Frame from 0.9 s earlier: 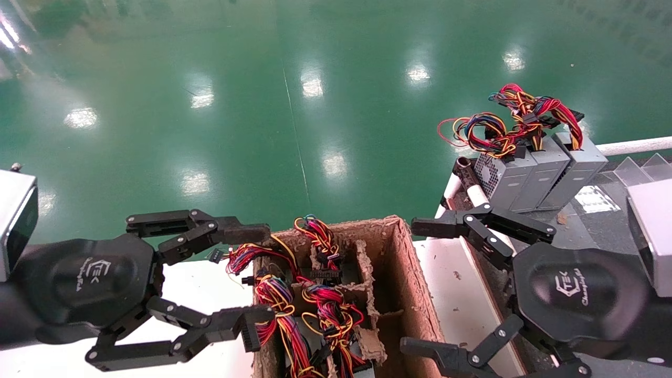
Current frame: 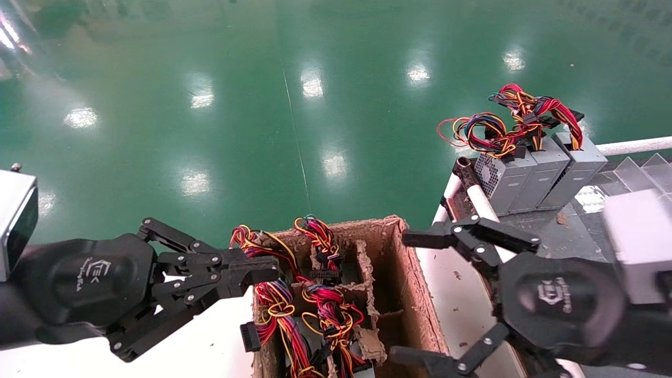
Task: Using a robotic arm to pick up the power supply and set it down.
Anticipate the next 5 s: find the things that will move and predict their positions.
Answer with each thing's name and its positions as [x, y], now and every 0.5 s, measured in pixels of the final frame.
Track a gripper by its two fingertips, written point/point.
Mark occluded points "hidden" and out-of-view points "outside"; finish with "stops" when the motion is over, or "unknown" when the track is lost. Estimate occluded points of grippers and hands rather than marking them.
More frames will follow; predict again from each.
gray power supply with colored cables: hidden hidden hidden hidden hidden hidden [343, 363] [425, 286] [545, 218] [574, 225] [566, 215]
robot's left gripper: [279, 278]/[278, 263] [279, 273]/[279, 268] [278, 283]/[278, 258] [270, 310]/[271, 238] [258, 332]/[261, 224] [254, 337]/[258, 221] stops
robot's right gripper: [394, 351]/[401, 261] outside/[346, 333] outside outside outside outside [300, 374]/[302, 362] [439, 228]/[440, 219] [590, 133]/[593, 126] [609, 148]/[613, 143] [607, 136]/[611, 132]

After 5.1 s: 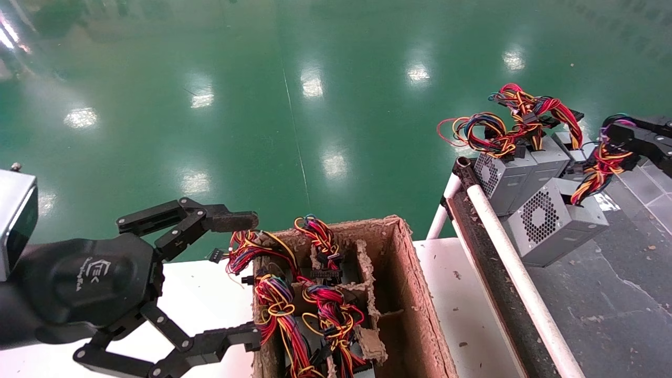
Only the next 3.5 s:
gray power supply with colored cables: [564, 212] [538, 206] [523, 199] stops
robot's right gripper: [602, 135]/[606, 131] [551, 127]/[555, 122] [532, 118]/[536, 114] [528, 117]/[535, 108] [506, 136]/[523, 111] [478, 173]/[497, 130] [446, 228]/[461, 168] [412, 317]/[420, 231]

